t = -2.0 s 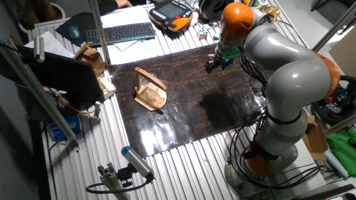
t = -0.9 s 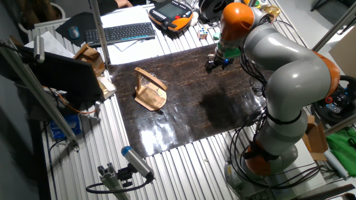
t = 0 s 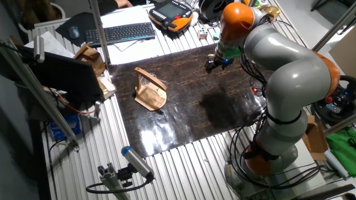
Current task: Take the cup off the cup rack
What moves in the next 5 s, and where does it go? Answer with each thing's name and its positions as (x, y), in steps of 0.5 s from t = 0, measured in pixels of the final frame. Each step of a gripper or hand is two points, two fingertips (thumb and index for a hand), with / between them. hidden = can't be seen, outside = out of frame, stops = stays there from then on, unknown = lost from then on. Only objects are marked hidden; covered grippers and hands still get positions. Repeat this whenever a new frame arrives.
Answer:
human hand: (128, 3)/(133, 7) (128, 3)/(133, 7) (124, 4)/(129, 7) (114, 5)/(119, 9) outside outside outside outside outside outside outside
gripper: (207, 72)/(221, 68) (209, 73)/(219, 69) (212, 73)/(216, 70) (214, 72)/(214, 72) (214, 72)/(214, 72) (213, 72)/(213, 72) (213, 72)/(213, 72) (213, 72)/(213, 72) (213, 72)/(213, 72) (213, 72)/(213, 72) (207, 71)/(207, 71)

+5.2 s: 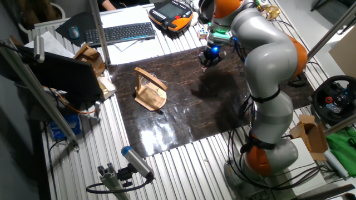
gripper: (203, 71)/(203, 71) (194, 73)/(194, 74) (192, 76)/(192, 76) (192, 76)/(192, 76) (192, 76)/(192, 76) (192, 76)/(192, 76) (188, 76)/(190, 78) (181, 80)/(185, 84) (180, 83)/(183, 88) (181, 83)/(184, 87) (182, 84)/(183, 85)

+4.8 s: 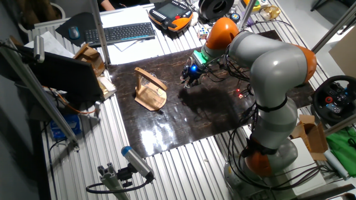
gripper: (182, 83)/(184, 86) (183, 84)/(183, 84) (183, 84)/(183, 84) (181, 83)/(182, 86) (175, 83)/(177, 87) (168, 84)/(170, 88) (166, 83)/(167, 88) stops

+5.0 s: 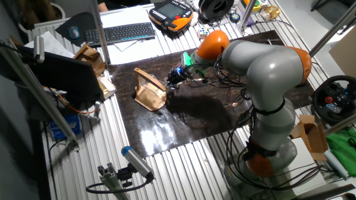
clear glass cup: (151, 86) (151, 86) (150, 86) (151, 85) (152, 84) (153, 82) (153, 82) (154, 81) (154, 80) (155, 78) (157, 78)
gripper: (164, 85)/(164, 86) (164, 85)/(164, 86) (164, 85)/(164, 85) (165, 84)/(165, 85) (165, 83)/(165, 83) (165, 82)/(165, 82) (165, 81)/(165, 82) (166, 80)/(166, 80) (167, 78)/(167, 78) (167, 76)/(167, 76) (169, 75)/(169, 75)

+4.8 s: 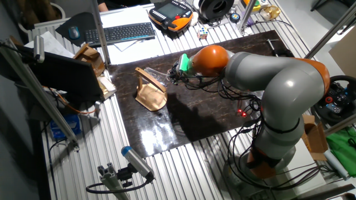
clear glass cup: (156, 78) (158, 77) (160, 76) (162, 74) (164, 76) (164, 77) (165, 78) (166, 80) (167, 81) (168, 82) (169, 83)
gripper: (168, 75)/(168, 76) (170, 74)/(170, 74) (172, 72)/(172, 73) (174, 71)/(174, 72) stops

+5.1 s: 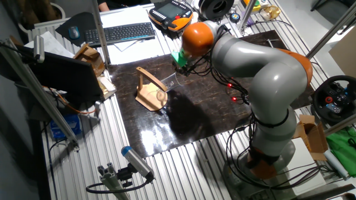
clear glass cup: (170, 83) (172, 84) (174, 84) (175, 84) (176, 84) (179, 84) (180, 83) (181, 83) (184, 82) (189, 81) (194, 81)
gripper: (175, 71)/(175, 72) (174, 71)/(174, 71) (173, 70)/(173, 70) (174, 70)/(174, 70) (174, 70)/(174, 70) (175, 71)/(175, 71) (174, 71)/(175, 71) (174, 71)/(175, 71) (174, 71)/(175, 71) (180, 70)/(181, 70) (184, 71)/(185, 71)

